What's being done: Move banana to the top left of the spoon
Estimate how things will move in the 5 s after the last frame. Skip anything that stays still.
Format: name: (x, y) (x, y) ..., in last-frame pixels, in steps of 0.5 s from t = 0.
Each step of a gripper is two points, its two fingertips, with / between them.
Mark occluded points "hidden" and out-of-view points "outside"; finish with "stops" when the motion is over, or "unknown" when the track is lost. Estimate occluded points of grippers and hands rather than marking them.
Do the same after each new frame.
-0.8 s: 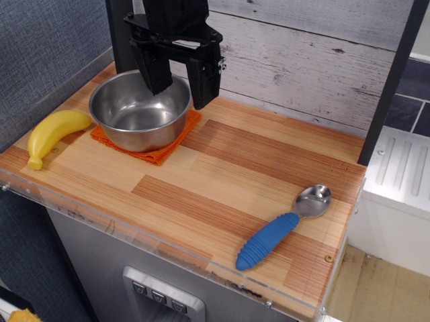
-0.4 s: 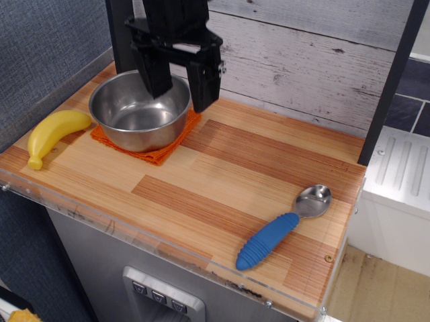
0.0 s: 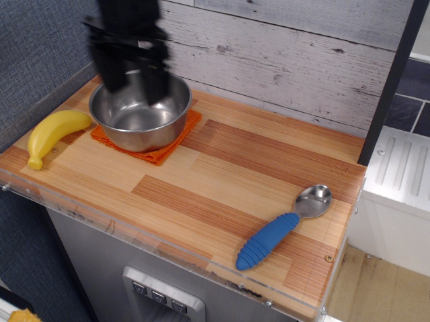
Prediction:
yellow toy banana: (53, 132) (53, 132) (53, 132) (53, 132) (55, 135) (49, 128) (67, 106) (166, 127) (266, 148) (272, 160) (268, 158)
black robot gripper: (117, 89)/(157, 101) (88, 99)/(126, 112) (59, 110)/(95, 122) (30, 121)/(65, 133) (33, 131)/(63, 143) (34, 128)/(61, 141) (48, 105)/(81, 120) (145, 130)/(181, 144) (243, 155)/(281, 168) (249, 166)/(284, 180) (246, 166)/(279, 178)

